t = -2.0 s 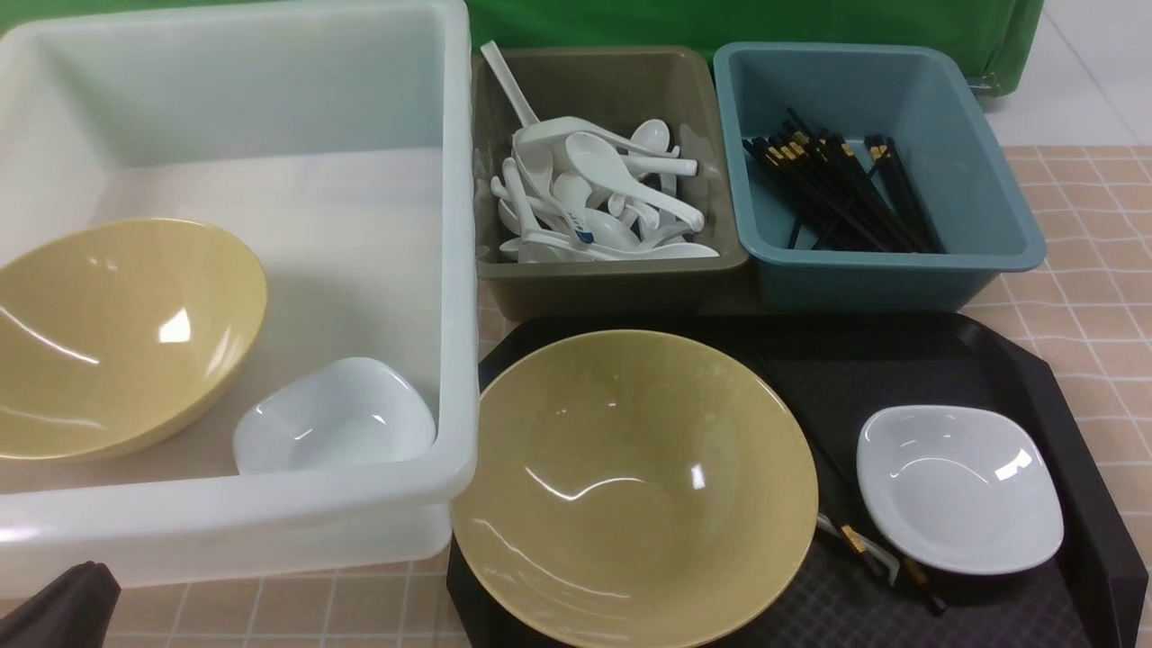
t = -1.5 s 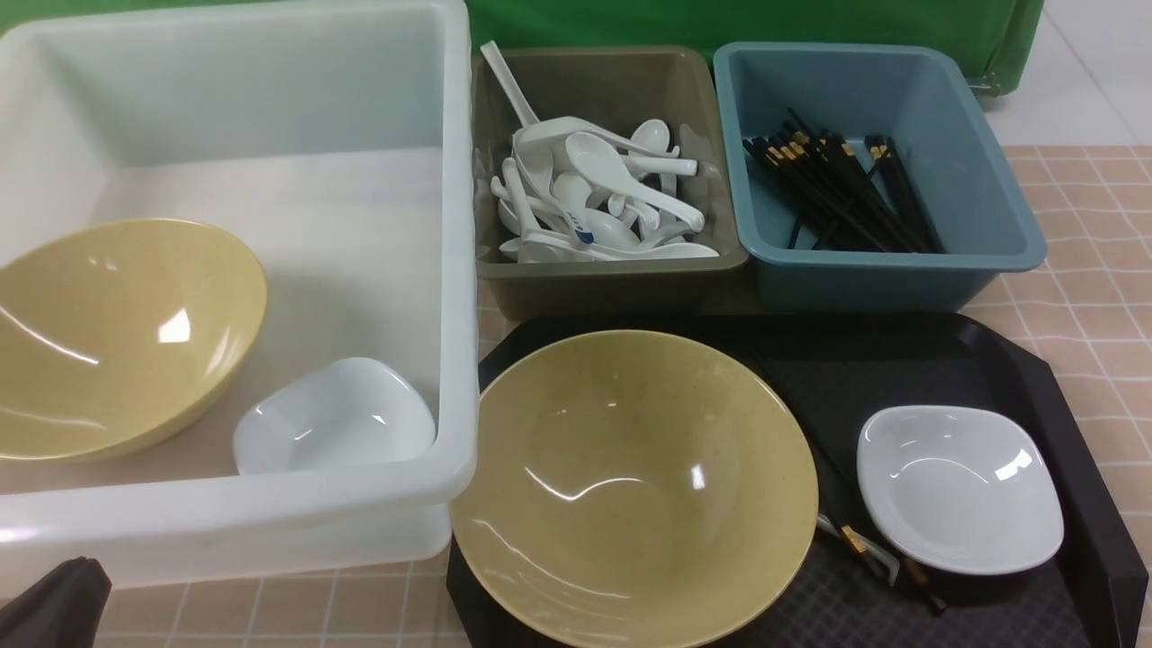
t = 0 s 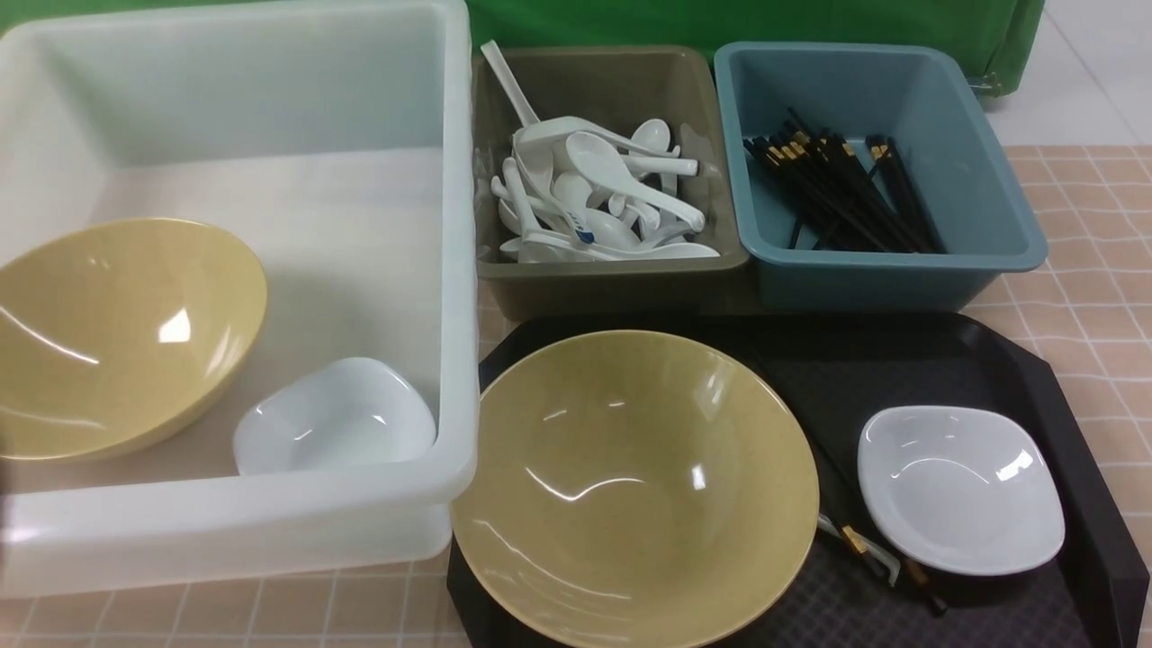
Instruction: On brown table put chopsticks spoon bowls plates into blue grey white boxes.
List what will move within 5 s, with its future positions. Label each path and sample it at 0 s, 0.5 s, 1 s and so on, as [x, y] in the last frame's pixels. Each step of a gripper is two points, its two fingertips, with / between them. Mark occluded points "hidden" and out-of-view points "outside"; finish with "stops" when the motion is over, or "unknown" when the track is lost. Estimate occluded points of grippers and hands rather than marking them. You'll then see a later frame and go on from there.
large yellow bowl: [634, 488] [634, 488] [658, 484] [698, 477] [698, 477] [715, 468] [532, 382] [224, 292] [101, 272] [101, 299] [101, 326]
white soup spoon: [797, 504] [797, 504] [801, 503] [808, 500] [808, 500] [814, 495] [804, 469] [794, 467] [793, 466] [798, 465] [803, 464]
robot's left gripper: outside [582, 339]/[582, 339] [696, 436]/[696, 436] [854, 436]/[855, 437] [576, 308]/[626, 350] [596, 385]/[616, 399] [508, 103]/[509, 103] outside outside [5, 70]/[46, 72] [180, 512]/[180, 512]
robot's right gripper: outside [1095, 543]/[1108, 532] [1083, 520]/[1097, 510] [1084, 515]/[1099, 506] [1084, 515]/[1098, 506] [1084, 515]/[1099, 506] [1083, 515]/[1099, 506] [1082, 517]/[1100, 507] [1081, 515]/[1101, 505] [1011, 554]/[1050, 539] [790, 466]/[827, 440]

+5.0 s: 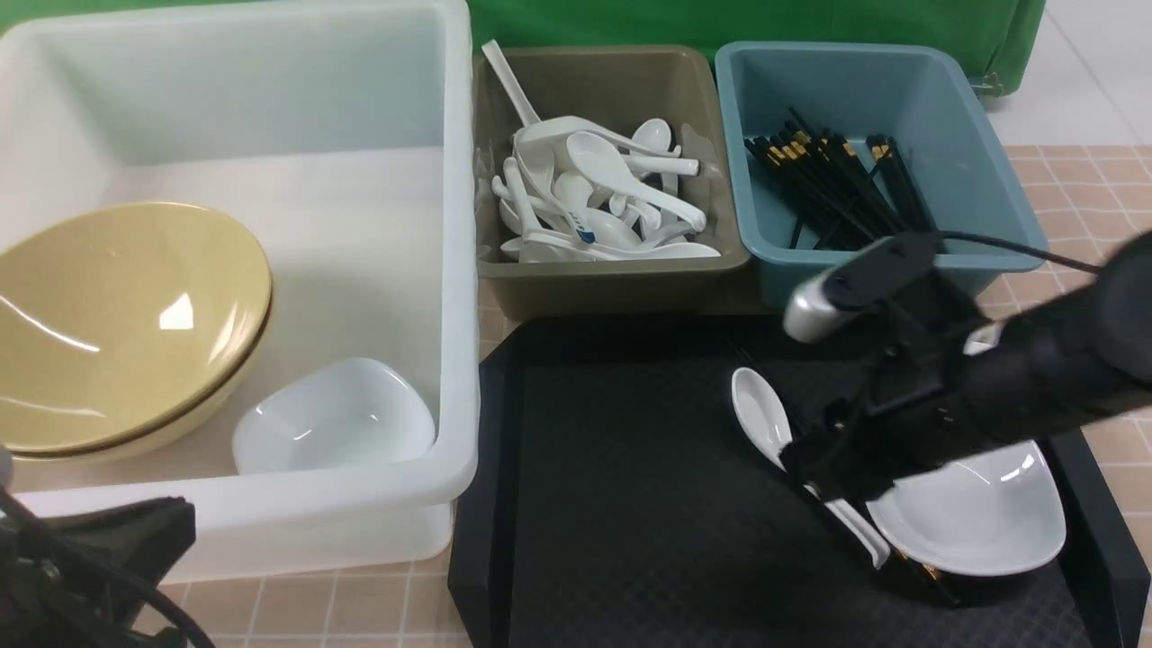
white soup spoon: [803, 464] [793, 470] [783, 476] [773, 481] [726, 397] [584, 81] [574, 187] stops
small white dish: [959, 490] [959, 490] [959, 490] [959, 490] [959, 490] [959, 490] [959, 490] [940, 477] [903, 455] [888, 448] [834, 336]
black chopstick with gold band: [846, 477] [846, 477] [846, 477] [846, 477] [846, 477] [846, 477] [846, 477] [842, 478] [833, 483] [825, 490] [835, 493]
black chopstick with gold band: [837, 481] [837, 481] [837, 481] [837, 481] [836, 478] [832, 470] [832, 470] [826, 469] [814, 471] [807, 479] [799, 484]
robot's left gripper: [180, 512]/[180, 512] [153, 457]/[153, 457] [149, 451]/[149, 451] [149, 451]/[149, 451] [148, 450]/[148, 450] [152, 456]/[152, 456] [175, 489]/[176, 489] [167, 474]/[167, 474] [166, 474]/[167, 474] [106, 435]/[106, 435] outside
robot's right gripper: [790, 466]/[827, 440] [764, 480]/[773, 474] [659, 355]/[663, 352] [764, 522]/[807, 486] [729, 465]/[739, 454] [597, 102]/[642, 78] [836, 201]/[907, 164] [939, 471]/[1015, 449] [824, 444]/[895, 433] [912, 447]/[970, 441] [963, 352]/[973, 351]

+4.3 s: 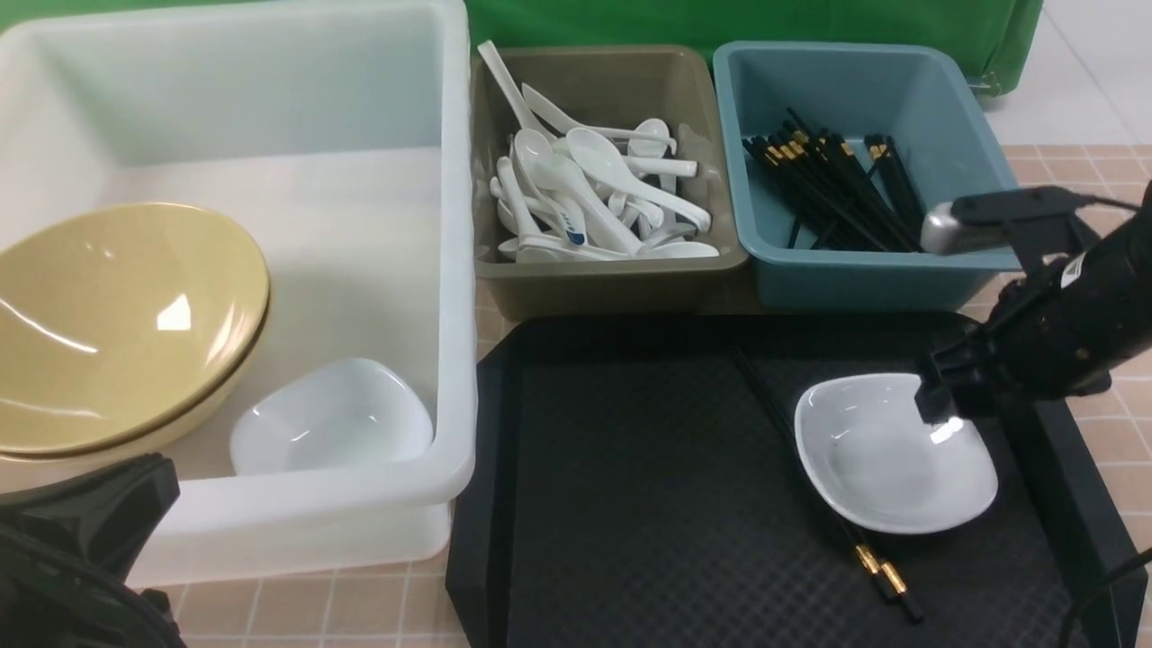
small white dish: [895, 452] [878, 443] [769, 176] [313, 308] [327, 394] [333, 429] stops
black chopstick with gold band: [830, 486] [819, 495] [859, 490] [859, 490] [859, 490] [862, 399] [867, 248] [873, 97] [863, 149] [854, 192] [853, 193]
black chopstick with gold band: [812, 475] [799, 484] [799, 484] [799, 484] [799, 484] [799, 484] [799, 484] [799, 484] [799, 484] [799, 484] [739, 432]
robot's left gripper: [166, 474]/[166, 474] outside outside outside outside outside outside outside outside outside outside
robot's right gripper: [919, 408]/[993, 395] [937, 421]/[952, 419] [842, 152]/[851, 151] [381, 248]/[389, 242] [385, 318]/[425, 288] [844, 384]/[894, 357] [849, 479]/[866, 471] [897, 205]/[907, 199] [841, 83]/[874, 67] [797, 455]/[836, 429] [767, 506]/[774, 500]

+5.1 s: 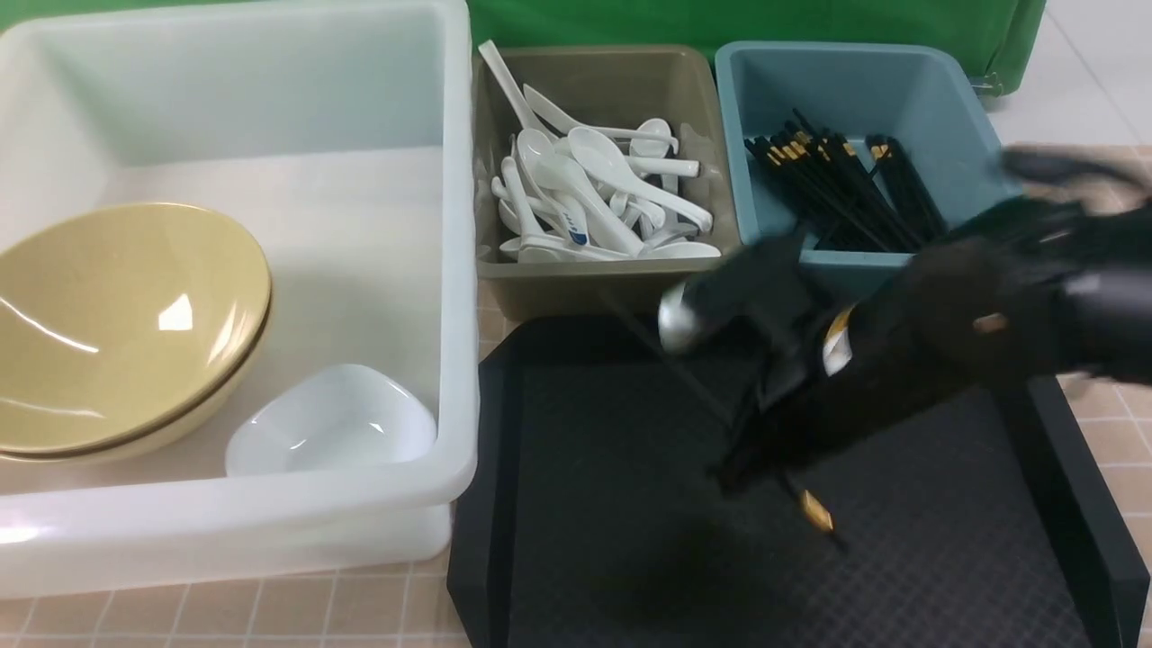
black chopstick with gold band: [724, 419] [835, 172] [845, 164] [868, 184] stops
robot's left gripper: outside outside [5, 470]/[7, 470] [59, 513]/[61, 513] [97, 552]/[98, 553] [98, 555]/[100, 555] [98, 555]/[100, 555] [98, 555]/[100, 555] [82, 540]/[83, 540] [102, 584]/[103, 584] [102, 584]/[103, 584]
robot's right gripper: [748, 464]/[755, 458] outside [860, 112]/[903, 109] outside outside outside outside stops

